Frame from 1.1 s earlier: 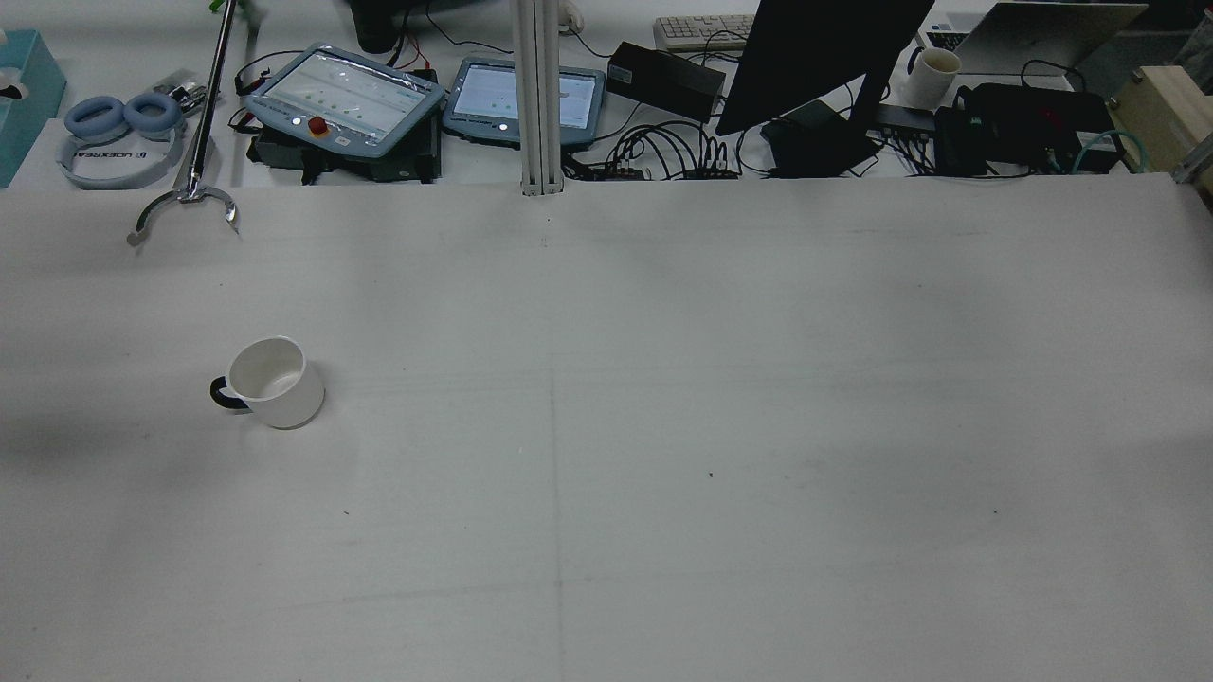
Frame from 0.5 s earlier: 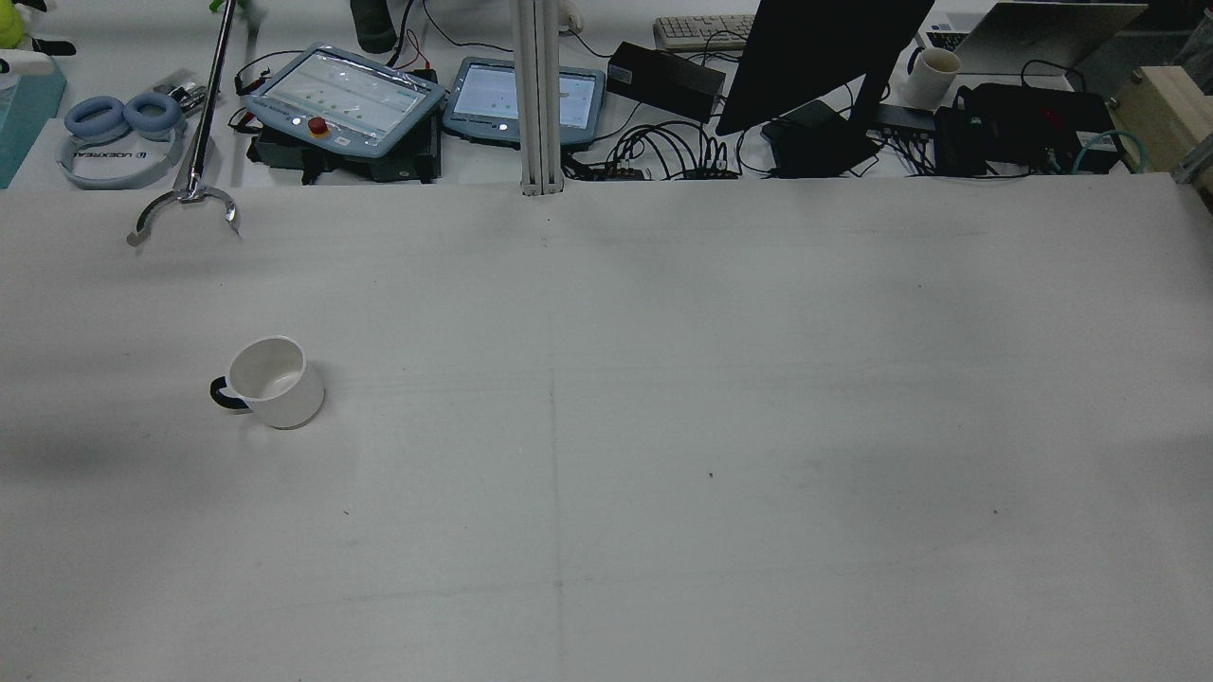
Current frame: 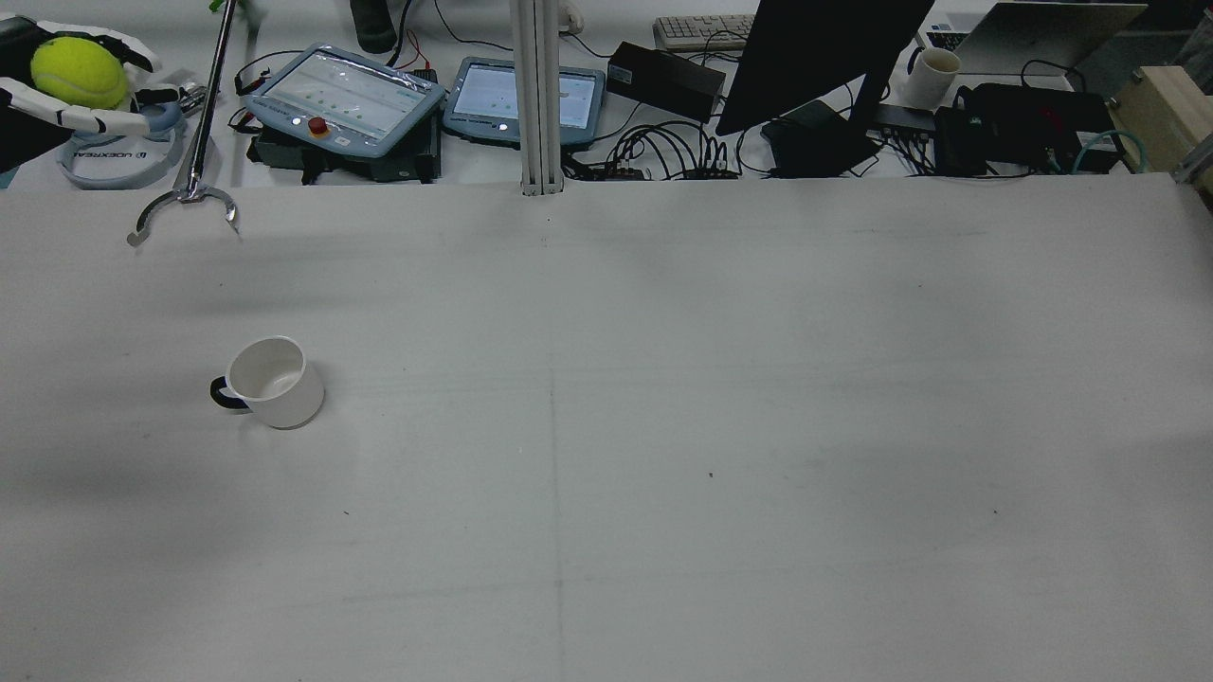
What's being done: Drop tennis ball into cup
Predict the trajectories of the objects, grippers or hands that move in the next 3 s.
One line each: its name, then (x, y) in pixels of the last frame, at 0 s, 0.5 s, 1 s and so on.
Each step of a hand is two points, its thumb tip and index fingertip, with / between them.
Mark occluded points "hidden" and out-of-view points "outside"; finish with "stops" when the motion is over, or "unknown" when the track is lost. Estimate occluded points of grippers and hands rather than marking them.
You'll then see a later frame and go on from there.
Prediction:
yellow tennis ball: (80, 74) (139, 146) (196, 217) (227, 268) (231, 299) (257, 353) (273, 388)
robot hand: (148, 127)/(152, 68) (197, 197)/(208, 141) (245, 266)/(262, 211) (270, 322)/(296, 257) (257, 352)/(311, 256) (261, 341)/(304, 224) (263, 333)/(299, 203)

